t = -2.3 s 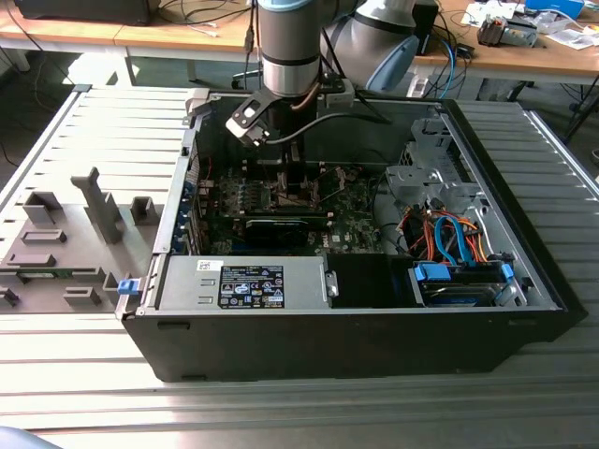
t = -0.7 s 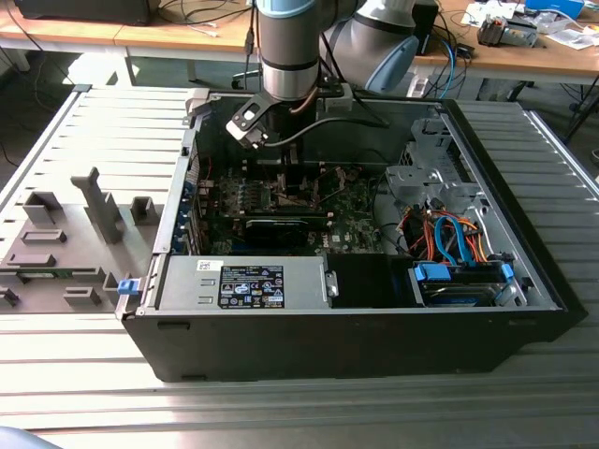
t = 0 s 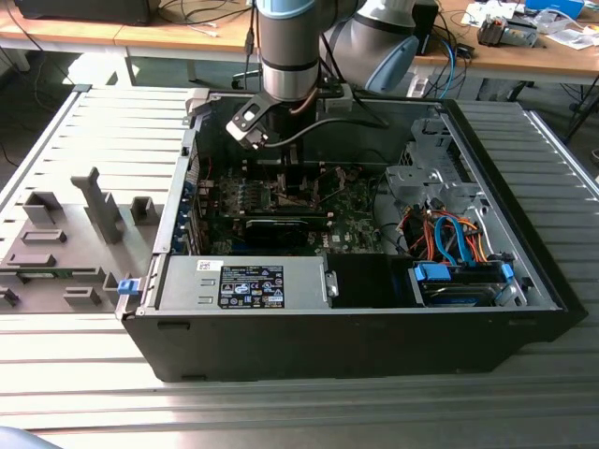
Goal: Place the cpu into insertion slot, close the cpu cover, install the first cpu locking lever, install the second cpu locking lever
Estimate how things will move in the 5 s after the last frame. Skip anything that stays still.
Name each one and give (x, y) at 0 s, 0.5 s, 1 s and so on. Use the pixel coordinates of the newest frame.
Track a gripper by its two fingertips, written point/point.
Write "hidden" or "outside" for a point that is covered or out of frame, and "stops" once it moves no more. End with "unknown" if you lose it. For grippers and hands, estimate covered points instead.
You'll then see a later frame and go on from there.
gripper: (293, 195)/(291, 178) (293, 195)/(291, 178) (292, 195)/(291, 179) (292, 196)/(291, 179) (292, 196)/(291, 179) (292, 197)/(290, 181) (292, 200)/(290, 183) (292, 204)/(290, 187) (293, 206)/(291, 189) stops

